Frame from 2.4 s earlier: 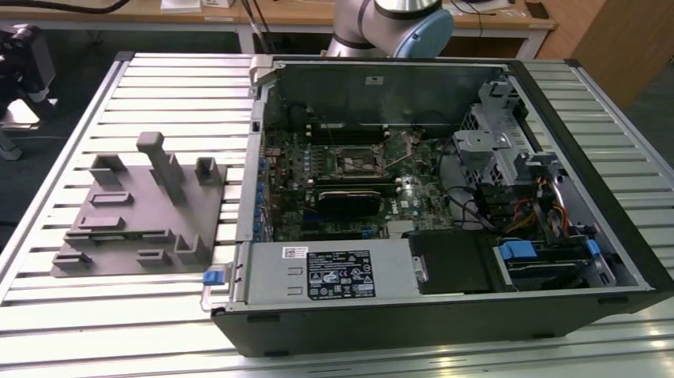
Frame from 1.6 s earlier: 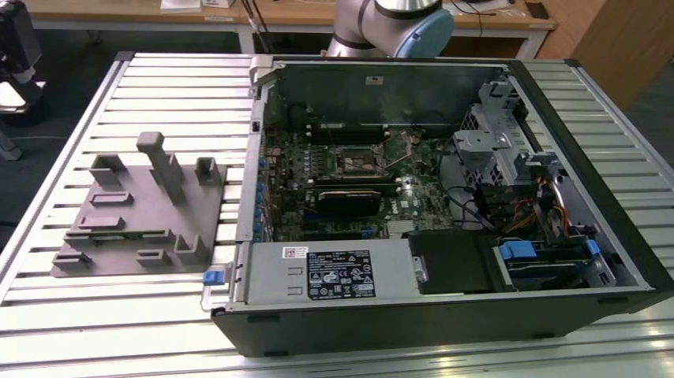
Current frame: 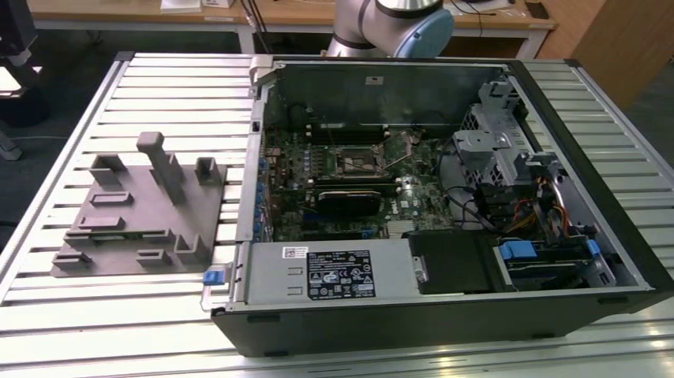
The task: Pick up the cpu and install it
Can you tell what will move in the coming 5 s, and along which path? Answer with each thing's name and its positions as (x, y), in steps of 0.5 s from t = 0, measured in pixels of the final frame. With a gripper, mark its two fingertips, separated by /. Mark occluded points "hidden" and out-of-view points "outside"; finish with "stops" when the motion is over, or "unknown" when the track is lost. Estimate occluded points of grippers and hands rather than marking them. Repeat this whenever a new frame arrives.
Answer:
square silver CPU: (2, 82) (10, 82) (18, 82) (26, 82) (34, 82) (42, 82) (51, 82) (59, 82) (69, 82) (77, 82) (86, 82)
gripper: (43, 100)/(0, 101) (52, 100)/(9, 101) (59, 100)/(17, 101) (67, 100)/(25, 101) (75, 100)/(33, 100) (82, 100)/(40, 100) (89, 100)/(47, 100) (97, 100)/(56, 100) (106, 100)/(64, 100) (114, 100)/(73, 100) (122, 99)/(81, 100)

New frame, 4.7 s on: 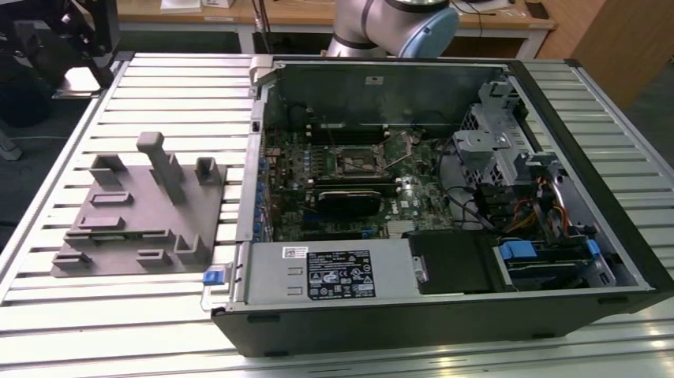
square silver CPU: (80, 82) (89, 82) (98, 82) (105, 82) (112, 82) (119, 82) (127, 82) (135, 82) (143, 82) (152, 82) (160, 82)
gripper: (117, 100)/(76, 100) (125, 99)/(84, 100) (133, 99)/(92, 100) (139, 99)/(98, 100) (145, 99)/(105, 100) (151, 99)/(111, 99) (158, 99)/(117, 99) (167, 99)/(127, 99) (175, 99)/(135, 99) (182, 99)/(142, 99) (190, 99)/(150, 99)

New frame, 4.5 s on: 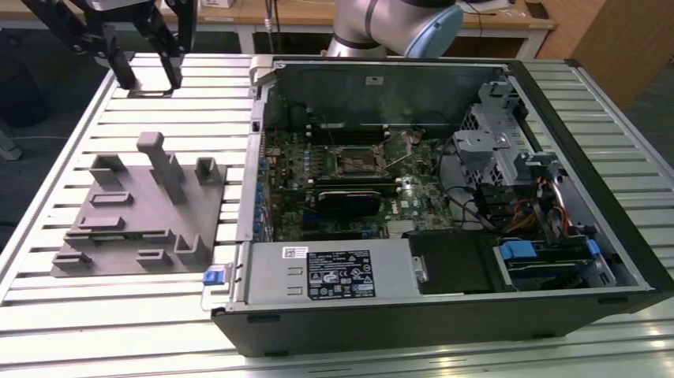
square silver CPU: (152, 82) (160, 82) (168, 82) (177, 82) (187, 82) (199, 82) (208, 82) (217, 82) (226, 82) (235, 82) (244, 82)
gripper: (182, 99)/(142, 99) (190, 99)/(150, 99) (198, 99)/(158, 99) (205, 99)/(166, 99) (217, 98)/(177, 99) (227, 99)/(188, 99) (236, 98)/(197, 99) (244, 98)/(205, 99) (253, 98)/(214, 99) (261, 98)/(223, 99) (269, 98)/(231, 99)

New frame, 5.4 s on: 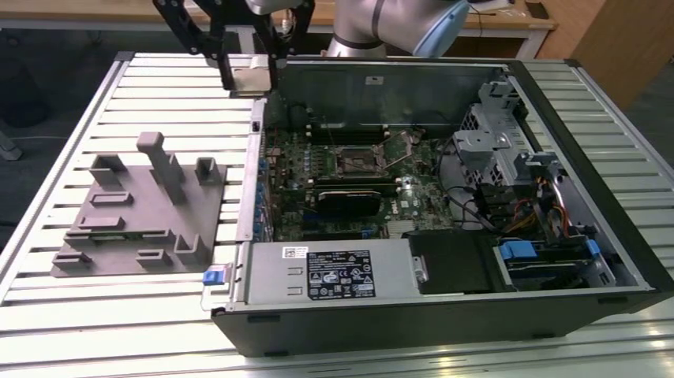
square silver CPU: (251, 82) (259, 82) (269, 81) (277, 80) (283, 79) (290, 79) (296, 78) (303, 78) (310, 78) (316, 77) (323, 77)
gripper: (276, 98)/(238, 99) (284, 98)/(246, 98) (294, 98)/(256, 98) (300, 95)/(263, 95) (305, 94)/(268, 95) (309, 94)/(273, 94) (315, 93)/(280, 94) (324, 93)/(288, 93) (329, 92)/(294, 92) (336, 91)/(301, 91) (342, 90)/(308, 90)

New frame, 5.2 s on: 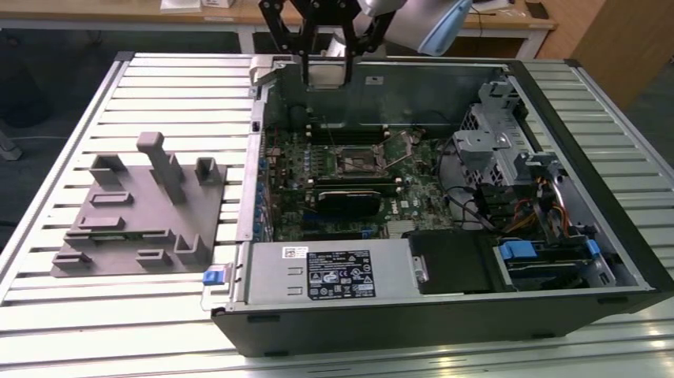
square silver CPU: (325, 77) (333, 76) (341, 76) (355, 74) (369, 73) (382, 72) (394, 72) (399, 73) stops
gripper: (344, 90)/(310, 90) (351, 90)/(317, 90) (359, 89)/(326, 89) (370, 87)/(338, 87) (384, 86)/(352, 86) (397, 86)/(366, 86) (410, 85)/(380, 85) stops

